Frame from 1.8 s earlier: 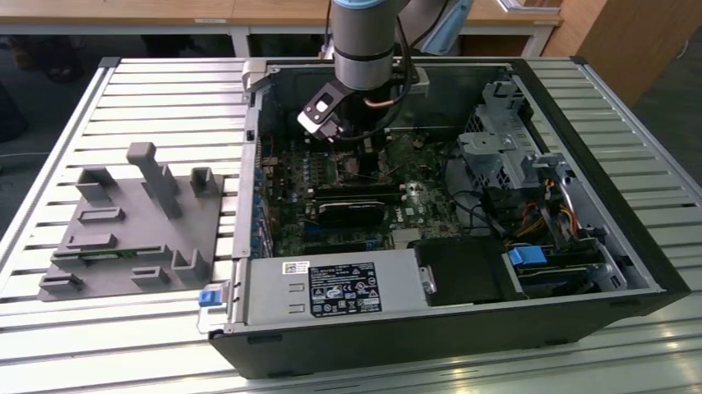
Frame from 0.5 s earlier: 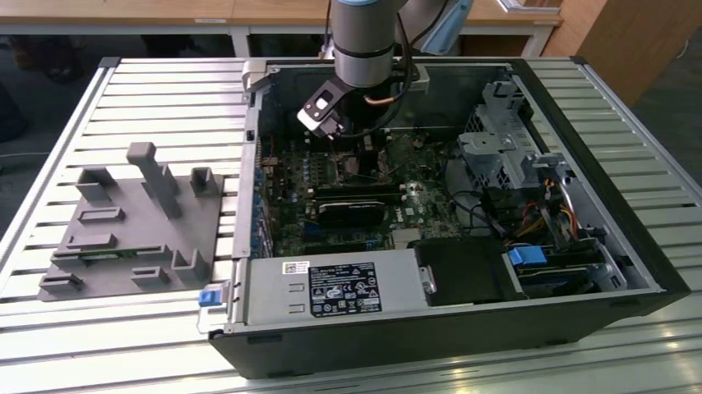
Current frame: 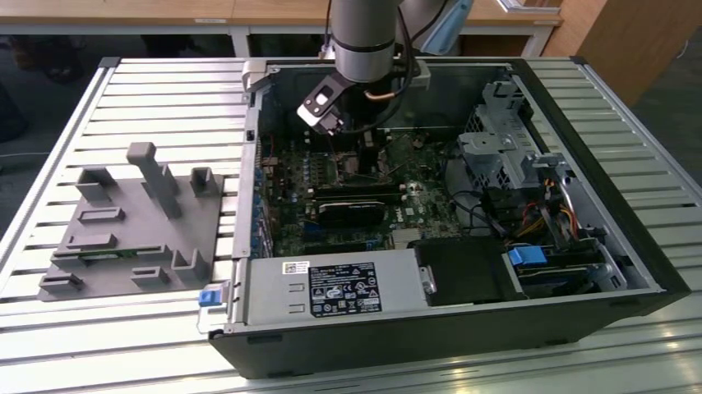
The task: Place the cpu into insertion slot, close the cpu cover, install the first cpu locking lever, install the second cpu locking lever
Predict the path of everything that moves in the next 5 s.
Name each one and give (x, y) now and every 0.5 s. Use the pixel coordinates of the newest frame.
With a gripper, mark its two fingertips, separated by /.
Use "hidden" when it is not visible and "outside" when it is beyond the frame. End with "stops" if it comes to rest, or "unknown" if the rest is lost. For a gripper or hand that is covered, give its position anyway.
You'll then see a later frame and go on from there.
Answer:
gripper: (365, 180)/(361, 159) (365, 179)/(362, 162) (364, 175)/(363, 166) (364, 171)/(363, 170) (363, 170)/(363, 170) (363, 170)/(363, 169) (364, 169)/(363, 168) (364, 167)/(364, 166) (364, 165)/(364, 164) (364, 162)/(364, 161) (365, 159)/(365, 158)

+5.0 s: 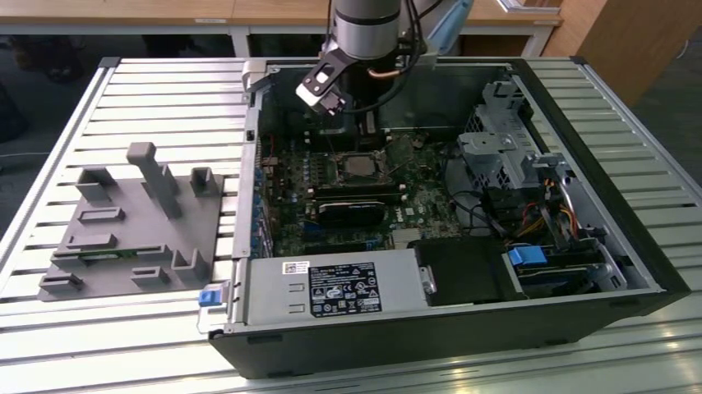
gripper: (365, 159)/(365, 158) (365, 155)/(365, 155) (366, 152)/(365, 151) (366, 151)/(366, 150) (366, 153)/(366, 152) (368, 154)/(368, 153) (376, 153)/(375, 153) (379, 151)/(379, 151) (387, 151)/(386, 150) (394, 151)/(394, 150) (400, 150)/(400, 150)

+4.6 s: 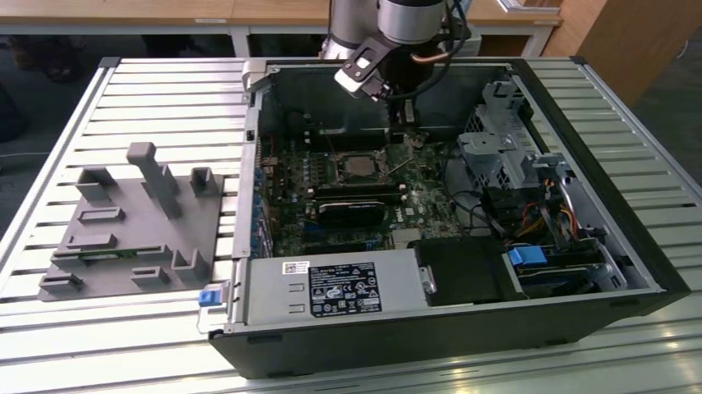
gripper: (395, 151)/(395, 150) (400, 150)/(400, 150) (402, 151)/(402, 150) (406, 150)/(406, 150) (409, 150)/(409, 149) (414, 150)/(414, 149) (417, 149)/(417, 149) (420, 149)/(420, 149) stops

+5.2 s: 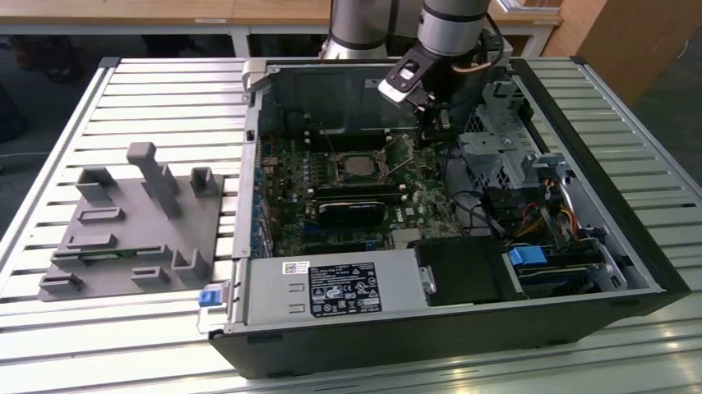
metal CPU socket cover: (396, 154) (394, 153) (392, 152) (390, 151) (388, 149) (386, 149) (383, 148) (376, 152) (367, 159) (361, 163) (361, 164)
gripper: (421, 153)/(421, 153) (418, 154)/(417, 154) (411, 155)/(411, 154) (406, 156)/(406, 155) (402, 157)/(402, 157) (398, 158)/(398, 158) (394, 160)/(393, 159) (390, 161)/(390, 160) (386, 162)/(386, 161) (382, 163)/(382, 163) (376, 164)/(376, 164)

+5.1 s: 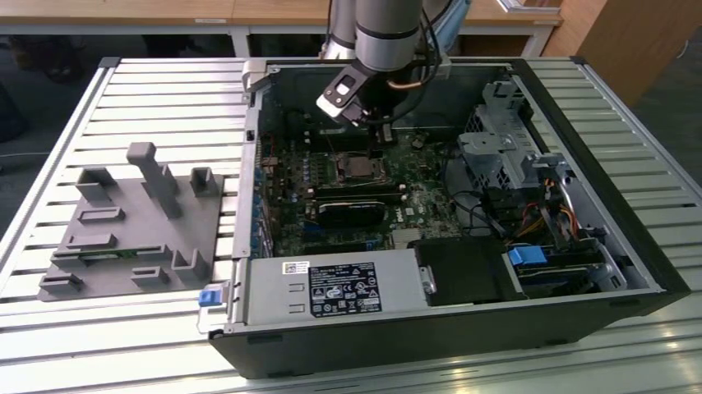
gripper: (375, 164)/(375, 164) (373, 165)/(373, 165) (366, 167)/(366, 166) (362, 167)/(362, 166) (359, 167)/(359, 167) (355, 168)/(355, 168) stops

